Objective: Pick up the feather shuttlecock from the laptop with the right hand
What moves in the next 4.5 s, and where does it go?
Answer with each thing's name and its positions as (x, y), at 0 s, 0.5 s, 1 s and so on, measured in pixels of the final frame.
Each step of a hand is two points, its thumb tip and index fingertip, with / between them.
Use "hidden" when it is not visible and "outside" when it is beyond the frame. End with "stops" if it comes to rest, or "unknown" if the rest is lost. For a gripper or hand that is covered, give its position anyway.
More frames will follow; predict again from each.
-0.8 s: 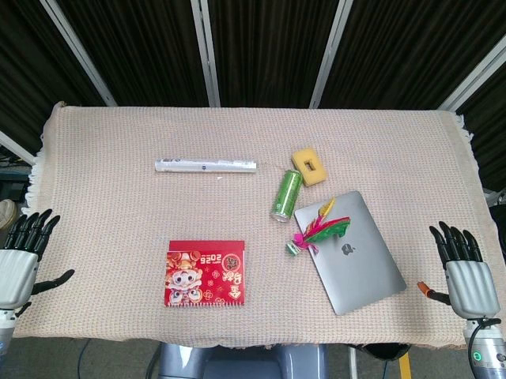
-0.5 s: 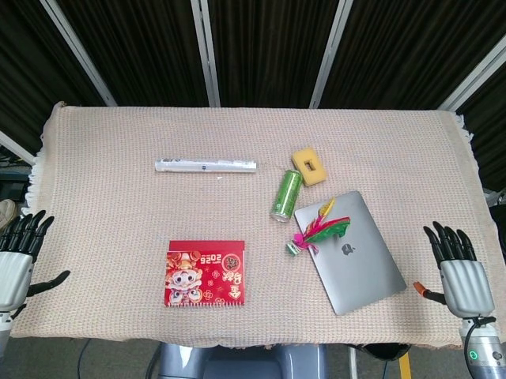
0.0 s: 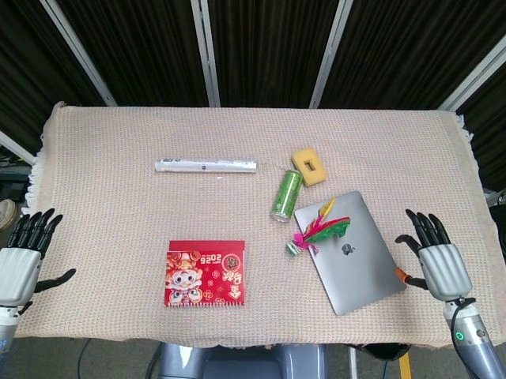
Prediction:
colorful feather shuttlecock: (318, 231) (318, 231) (318, 231) (319, 232) (318, 236) (313, 240) (308, 247) (303, 249) (298, 248) (298, 248)
left robot hand: (75, 270)/(62, 215) (83, 264)/(74, 210) (81, 258)/(70, 204) (77, 254)/(65, 201) (74, 253)/(61, 200) (70, 255)/(54, 200) (68, 259)/(51, 204) (63, 264)/(43, 207) (55, 268)/(34, 209) (55, 268)/(35, 208)
right robot hand: (396, 270)/(396, 241) (363, 257)/(357, 228) (350, 249)/(342, 220) (345, 243)/(337, 216) (338, 242)/(333, 222) (326, 245)/(324, 231) (315, 255)/(308, 247) (288, 275)/(279, 270) (268, 295)/(257, 282) (303, 286)/(277, 249)

